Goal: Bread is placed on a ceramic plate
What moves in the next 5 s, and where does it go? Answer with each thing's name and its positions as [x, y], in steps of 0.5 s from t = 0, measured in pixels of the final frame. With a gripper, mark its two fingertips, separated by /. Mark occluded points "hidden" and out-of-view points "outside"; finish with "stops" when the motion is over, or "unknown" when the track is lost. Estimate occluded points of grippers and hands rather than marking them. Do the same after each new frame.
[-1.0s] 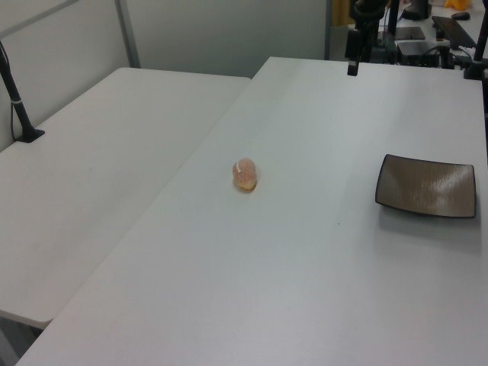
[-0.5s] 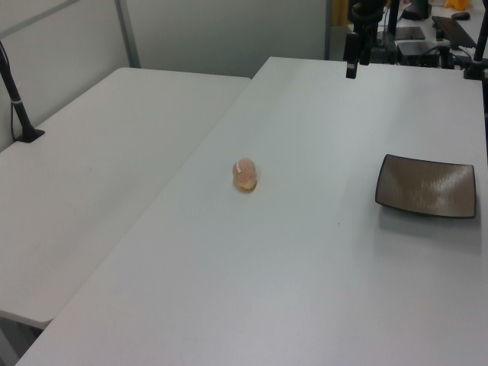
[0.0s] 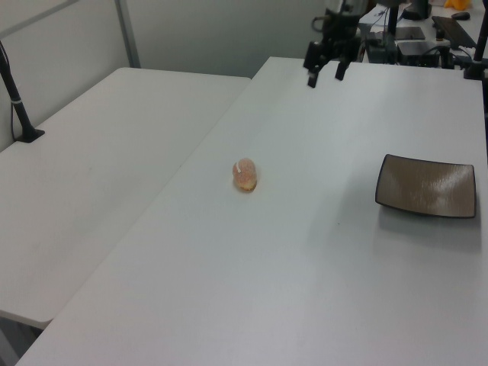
oval bread roll: [245, 175] [245, 175] [245, 175] [245, 175] [245, 175] [247, 174] [247, 174] [249, 157] [276, 109] [351, 86] [417, 109]
gripper: [338, 80]/[313, 86] [306, 112]/[275, 112] [285, 132]/[253, 131] [271, 152]/[241, 152] [267, 163]/[237, 163] [260, 165]/[238, 165] [254, 165]/[241, 165] [252, 148]/[240, 148] [280, 99]/[267, 99] [353, 77]/[343, 80] [417, 99]/[414, 105]

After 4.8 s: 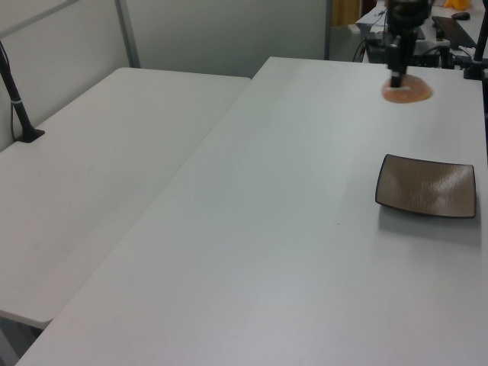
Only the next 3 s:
oval bread roll: [407, 89] [428, 132] [423, 168] [422, 185] [422, 191] stops
gripper: [400, 83]/[395, 88] [422, 126]/[420, 133] [412, 161]/[411, 169] [411, 158]/[408, 176] [386, 112]/[380, 127] [374, 62]/[367, 77] [366, 64]/[357, 80]

